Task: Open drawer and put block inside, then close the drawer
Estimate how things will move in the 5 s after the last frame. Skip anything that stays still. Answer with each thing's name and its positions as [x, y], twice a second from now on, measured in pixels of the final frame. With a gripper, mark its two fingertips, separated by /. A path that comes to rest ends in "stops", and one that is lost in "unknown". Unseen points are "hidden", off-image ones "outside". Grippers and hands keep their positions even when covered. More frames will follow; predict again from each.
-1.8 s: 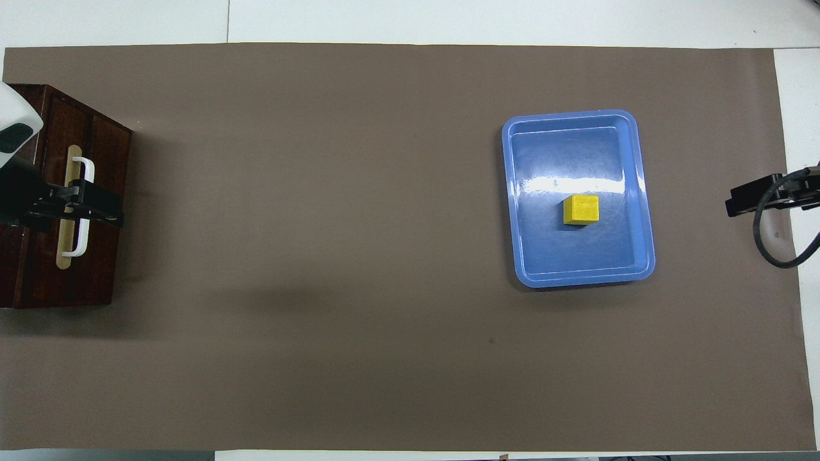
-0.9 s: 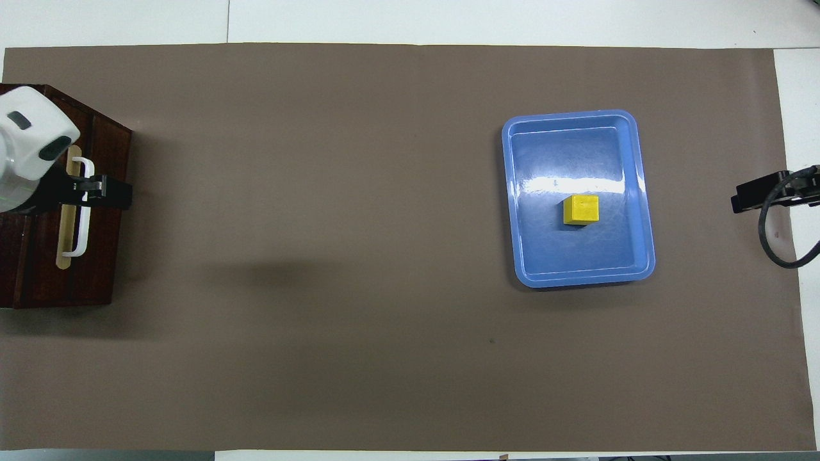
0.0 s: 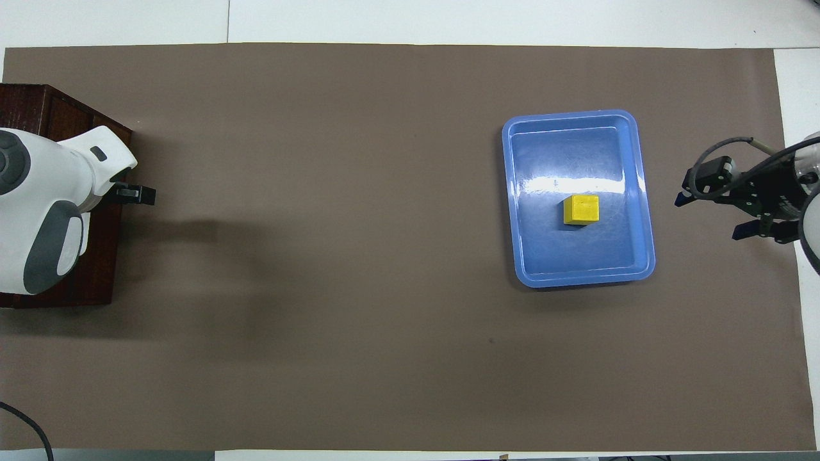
yellow block: [582, 210] [582, 210] [582, 210] [582, 210] [582, 210] [581, 213] [580, 204] [511, 182] [422, 188] [390, 196] [386, 197]
wooden drawer with white handle: [20, 202] [44, 202] [78, 203] [100, 204] stops
robot's left gripper: [141, 196]/[85, 190] [177, 194]/[123, 188] [237, 199]/[185, 196] [222, 183]/[162, 192] [271, 182]/[220, 223] [268, 169]/[249, 225] [280, 162]/[278, 217] [282, 156]/[284, 210] [314, 151]/[322, 204] [355, 165]/[363, 218] [371, 173]/[378, 226]
robot's right gripper: [732, 231]/[679, 200] [651, 220]/[633, 173] [610, 223]/[599, 178] [599, 232]/[588, 187] [595, 239]/[584, 195] [586, 229]/[580, 201] [587, 221]/[581, 194] [519, 191]/[514, 160] [419, 205]/[416, 174] [393, 215]/[390, 183] [393, 214]/[391, 183]

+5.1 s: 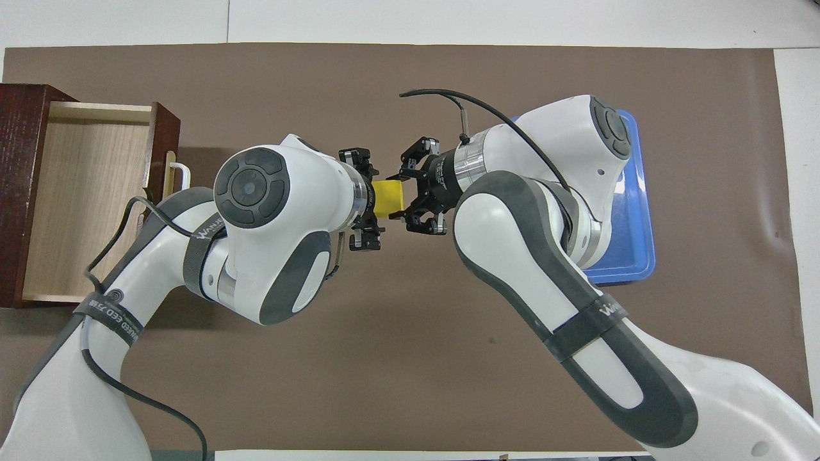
yellow block: [386, 197] [387, 197] [380, 199] [236, 182] [102, 184] [104, 209] [109, 204] hidden hidden hidden hidden
wooden drawer with white handle: [100, 204] [100, 204] [100, 204] [100, 204] [100, 204] [100, 204] [100, 204] [95, 204] [56, 204] [24, 203] [20, 202]
robot's left gripper: [372, 174]/[378, 225] [375, 185]/[379, 216] [363, 186]/[367, 217] [211, 155]/[213, 188] [97, 170]/[98, 204] [103, 196]/[102, 228] [129, 175]/[126, 229] [173, 185]/[162, 238] [109, 184]/[91, 235] [75, 190]/[51, 240] [130, 192]/[83, 235]
robot's right gripper: [393, 214]/[391, 183] [393, 215]/[390, 184] [398, 221]/[395, 170] [448, 208]/[441, 153] [601, 219]/[562, 174] [744, 201]/[681, 195] outside/[758, 186] [794, 190]/[726, 196] [796, 200]/[728, 205] [806, 203]/[736, 208] [809, 206]/[739, 211]

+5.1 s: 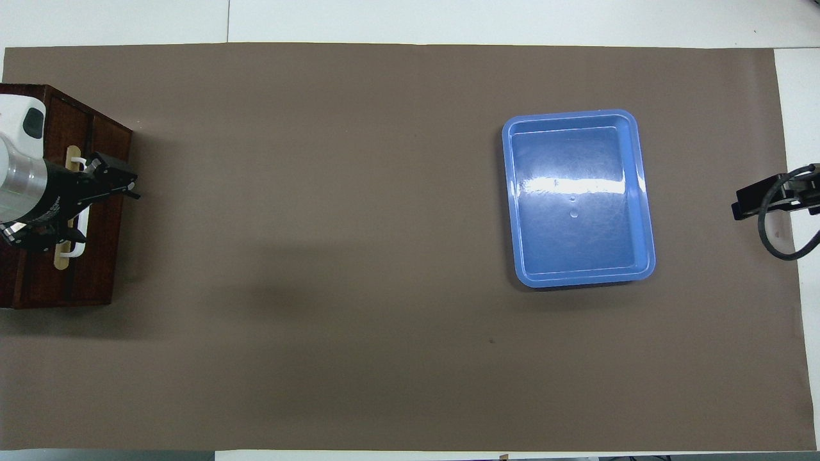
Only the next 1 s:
robot's left gripper: [131, 194]/[81, 234] [136, 217]/[72, 234] [153, 204]/[87, 218]

